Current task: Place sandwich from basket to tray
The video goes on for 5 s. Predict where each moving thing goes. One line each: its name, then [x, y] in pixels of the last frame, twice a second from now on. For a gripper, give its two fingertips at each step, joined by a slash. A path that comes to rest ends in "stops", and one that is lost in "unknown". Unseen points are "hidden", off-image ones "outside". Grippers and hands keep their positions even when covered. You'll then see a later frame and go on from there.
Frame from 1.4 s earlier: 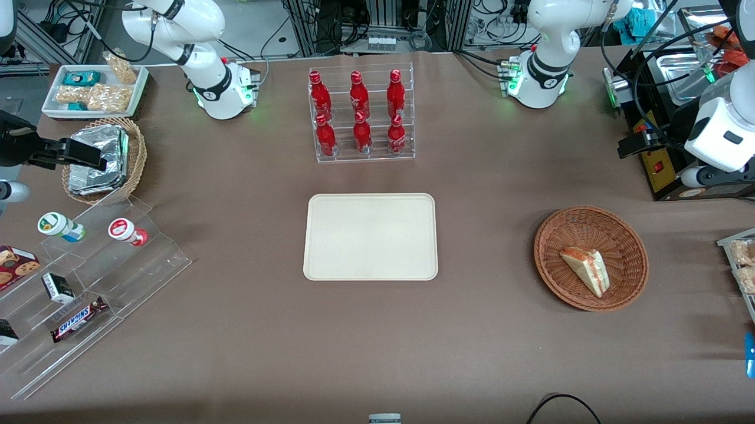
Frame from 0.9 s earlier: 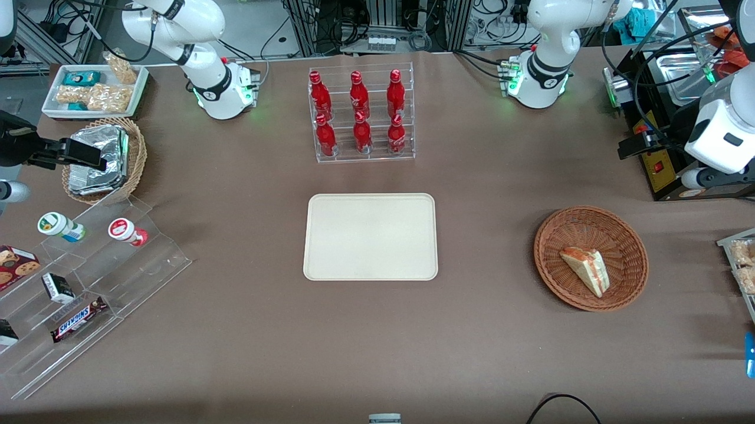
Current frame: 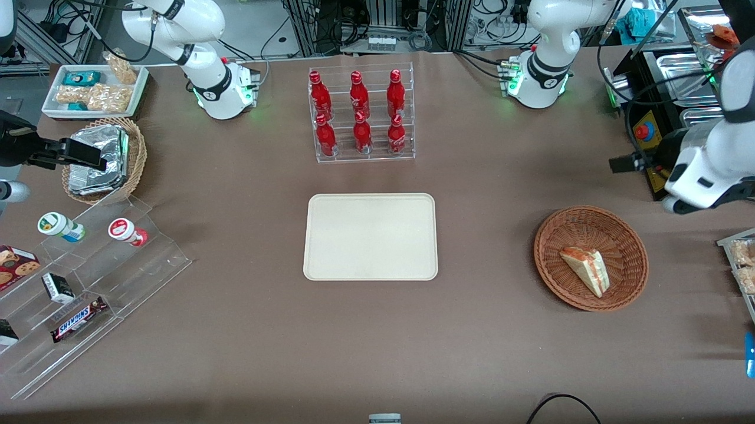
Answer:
wrapped triangular sandwich: [587, 270] [587, 270] [587, 270] [587, 270] [587, 270] [585, 272] [579, 265] [525, 241] [459, 237] [396, 228] [378, 225]
gripper: [612, 164]/[653, 152] [591, 210]/[624, 199] [581, 239]/[609, 226] [584, 259]/[609, 243] [580, 269]/[603, 251] [577, 271]/[593, 258] [580, 264]/[586, 260] [525, 232]/[532, 229] [461, 223]/[470, 222] [390, 212]/[398, 211] [365, 211]/[383, 208]

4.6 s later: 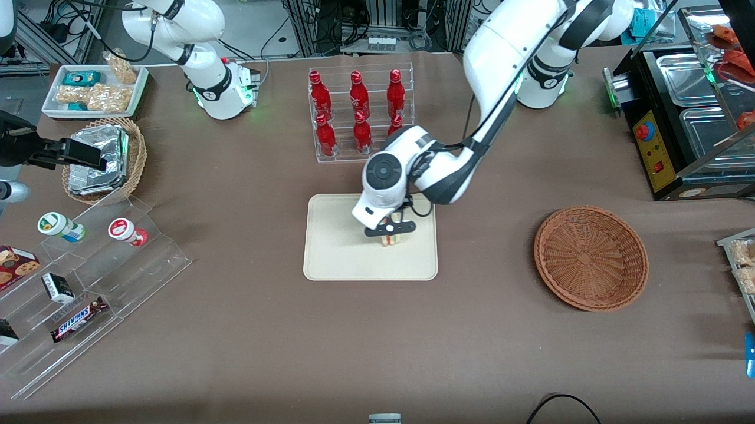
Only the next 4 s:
wrapped triangular sandwich: [387, 226] [377, 224] [371, 221] stops
gripper: [384, 212]/[393, 211] [364, 211]/[385, 209] [359, 221]/[390, 216] [414, 231]/[450, 223] [540, 197]/[583, 190] [627, 151]/[674, 145] [618, 142]/[666, 136] [604, 139]/[653, 135] [609, 146]/[657, 138]

